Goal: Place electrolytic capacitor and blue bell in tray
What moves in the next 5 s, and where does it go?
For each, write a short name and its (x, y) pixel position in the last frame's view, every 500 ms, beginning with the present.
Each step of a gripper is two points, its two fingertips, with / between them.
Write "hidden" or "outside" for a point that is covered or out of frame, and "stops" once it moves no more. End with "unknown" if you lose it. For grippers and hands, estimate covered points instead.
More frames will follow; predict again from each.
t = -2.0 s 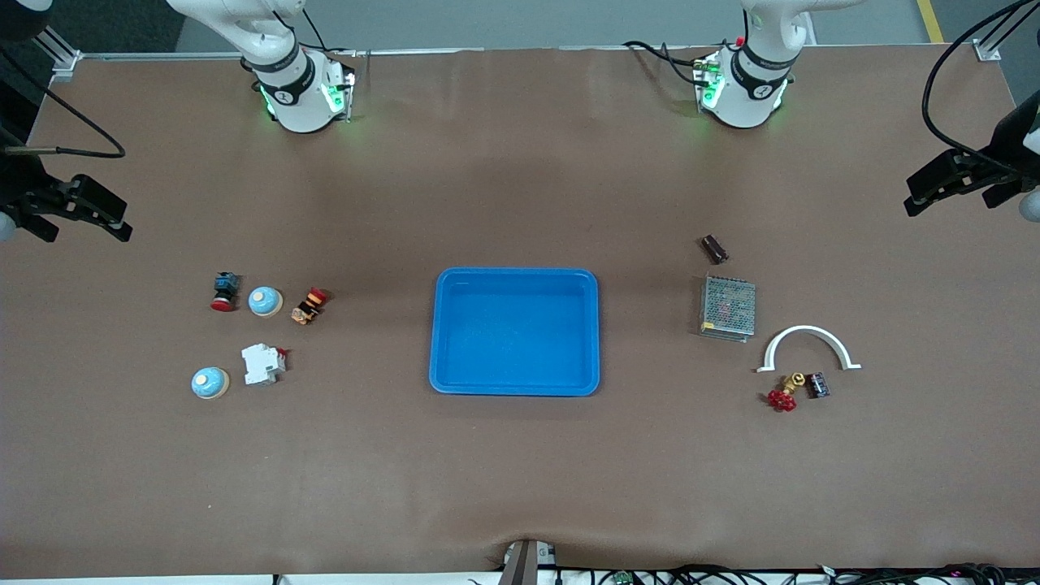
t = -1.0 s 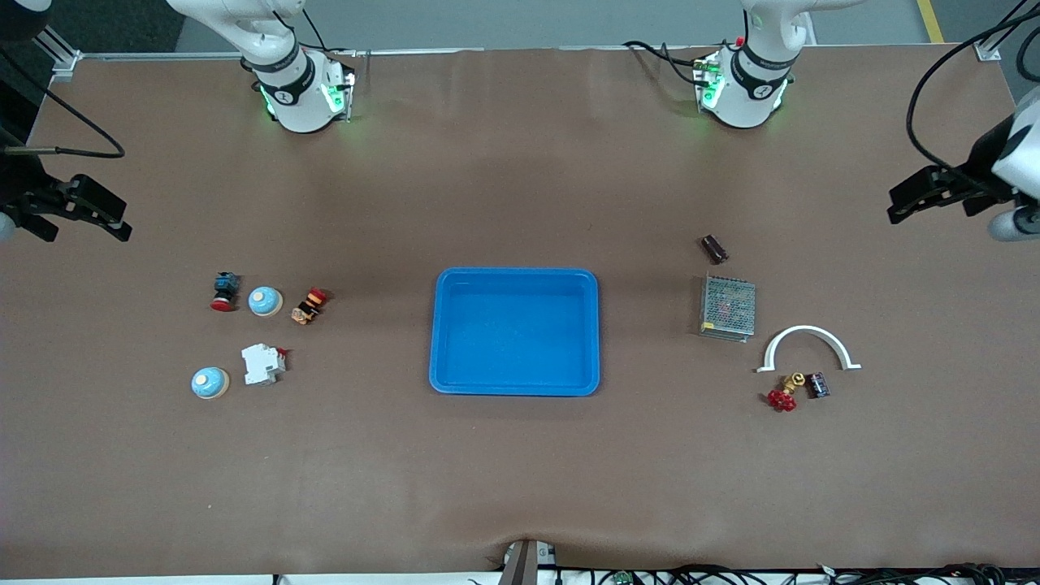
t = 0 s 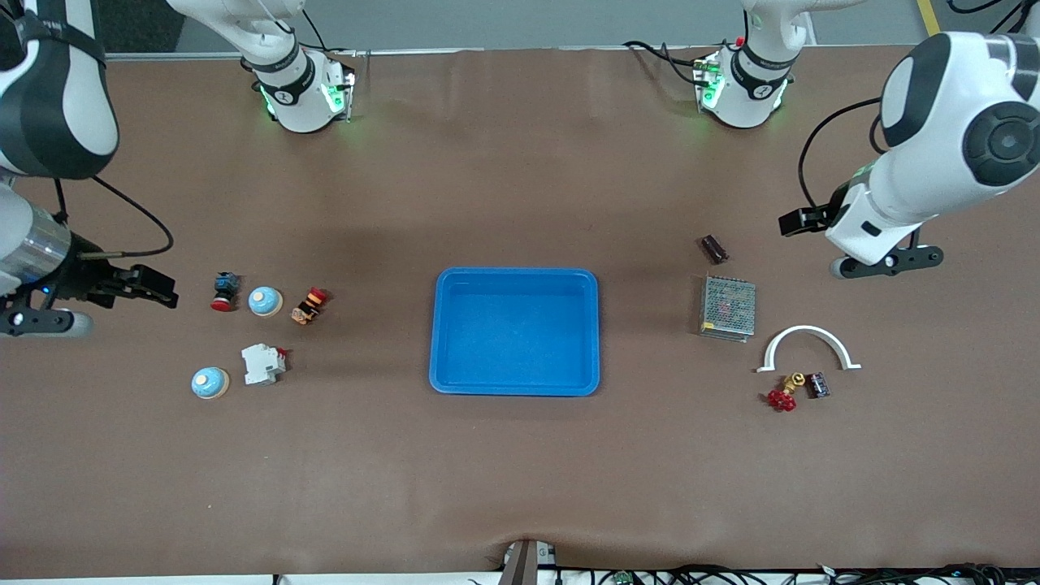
robot's left gripper: (788, 231)/(844, 222) (745, 237)/(794, 226) (727, 246)/(769, 233) (711, 259)/(741, 248) (701, 260)/(727, 250) (704, 253)/(716, 249) (686, 277)/(697, 271) (639, 305)/(651, 298) (586, 327)/(597, 318) (558, 324)/(567, 315) (552, 332)/(575, 310)
robot's right gripper: (115, 302)/(173, 302) (150, 336)/(205, 326) (160, 361)/(209, 334) (159, 373)/(195, 336) (177, 385)/(208, 347) (186, 394)/(216, 356) (190, 398)/(218, 360) (188, 396)/(216, 359) (194, 398)/(221, 361) (198, 399)/(224, 362) (203, 395)/(222, 369)

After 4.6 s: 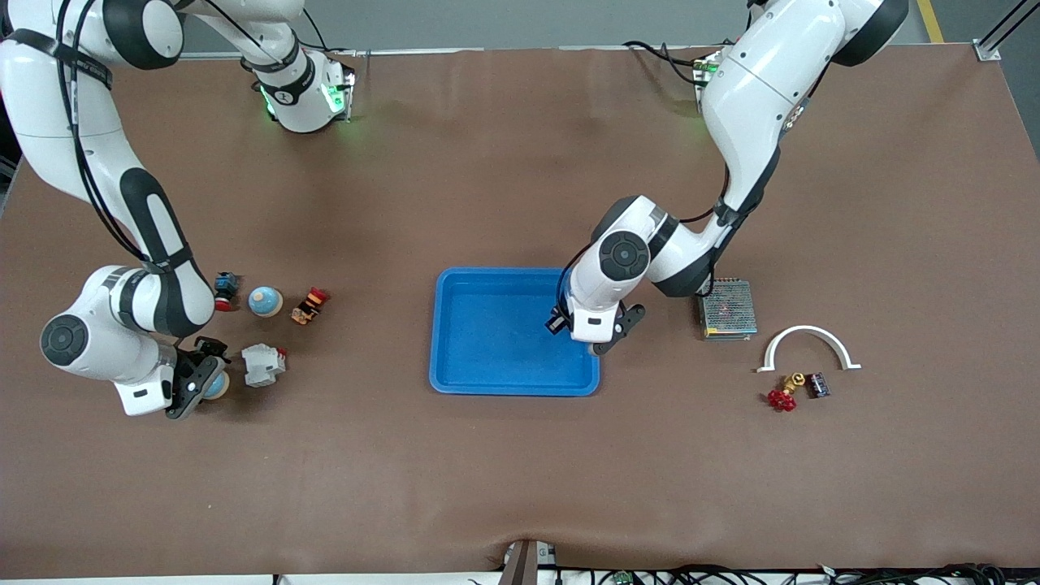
light blue bell: (210, 384) (213, 382) (217, 383) (224, 385) (291, 369) (379, 345) (431, 337) hidden hidden hidden hidden
robot's left gripper: (557, 323)/(567, 314) (554, 338)/(580, 311) (638, 372)/(666, 336) (735, 385)/(765, 350) (818, 386)/(846, 353) (815, 392)/(838, 364) (808, 390)/(827, 368) (813, 391)/(823, 380) (791, 397)/(803, 387) (700, 383)/(712, 372) (611, 367)/(621, 354)
robot's right gripper: (198, 399)/(224, 362) (203, 395)/(222, 369) (199, 399)/(218, 372) (210, 397)/(235, 372) (277, 374)/(307, 357) (361, 345)/(393, 337) (414, 333)/(446, 330) (448, 318)/(478, 316) (461, 307)/(489, 304) (465, 304)/(493, 301) (460, 303)/(500, 298)

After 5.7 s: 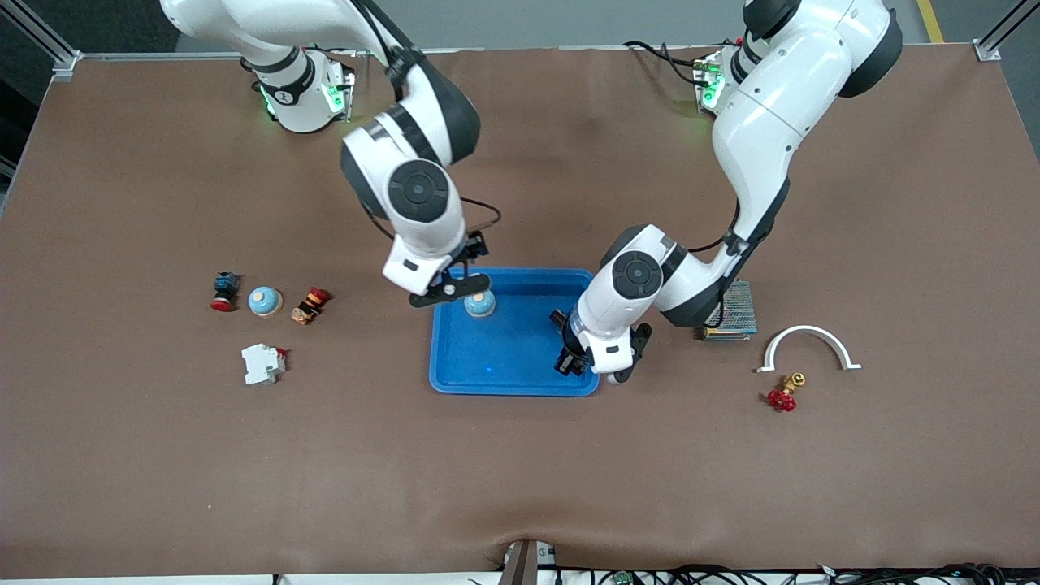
robot's left gripper: (559, 365)/(566, 352) (553, 368)/(563, 351) (567, 391)/(587, 354) (634, 399)/(662, 359) (743, 390)/(782, 353) (824, 369)/(872, 335) (885, 345)/(936, 313) (889, 323)/(948, 298) (920, 252)/(989, 235) (927, 228)/(996, 213) (917, 224)/(985, 209)
robot's right gripper: (423, 271)/(470, 259) (329, 275)/(377, 251) (253, 300)/(295, 267) (232, 314)/(267, 281) (245, 315)/(277, 284) (249, 315)/(279, 284) (253, 314)/(282, 284) (250, 315)/(279, 285) (258, 313)/(278, 291) (256, 314)/(277, 293) (242, 313)/(264, 289)

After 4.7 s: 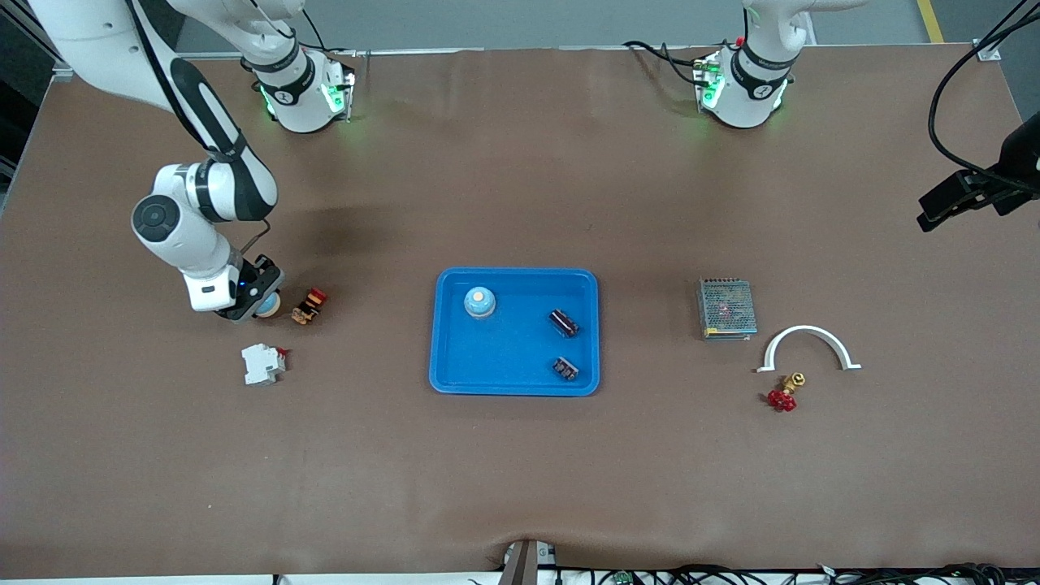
light blue bell: (265, 302) (263, 306) hidden hidden hidden hidden hidden hidden hidden (476, 345) (476, 345)
robot's left gripper: (924, 226)/(992, 211) (901, 223)/(969, 210) (874, 214)/(941, 204) (872, 204)/(939, 194) (872, 203)/(939, 194) (884, 209)/(950, 199) (896, 227)/(963, 216) (893, 235)/(960, 225) (886, 233)/(954, 224) (888, 232)/(956, 223) (882, 226)/(950, 217)
robot's right gripper: (253, 314)/(273, 291) (244, 316)/(268, 291) (344, 325)/(374, 304) (419, 337)/(449, 324) (447, 344)/(477, 333) (453, 349)/(482, 338) (460, 350)/(487, 340) (464, 350)/(491, 339) (460, 353)/(494, 339) (461, 342)/(501, 327) (445, 280)/(492, 262)

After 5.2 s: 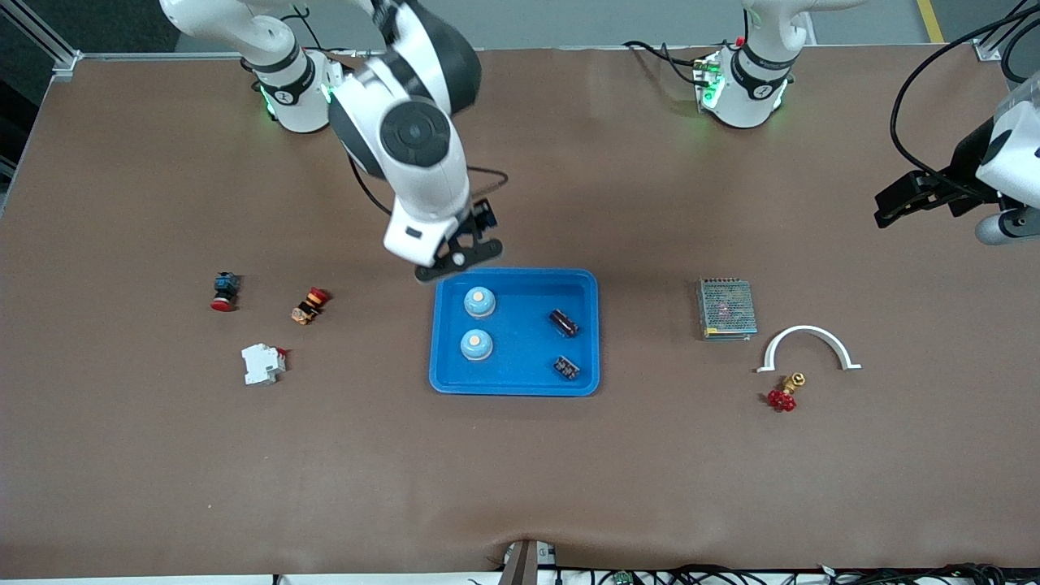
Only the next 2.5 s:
robot's right gripper: (425, 249)/(475, 231) (329, 147)/(390, 131) (209, 116)/(274, 113) (113, 166)/(176, 165) (81, 211)/(146, 212) (48, 227)/(113, 231)

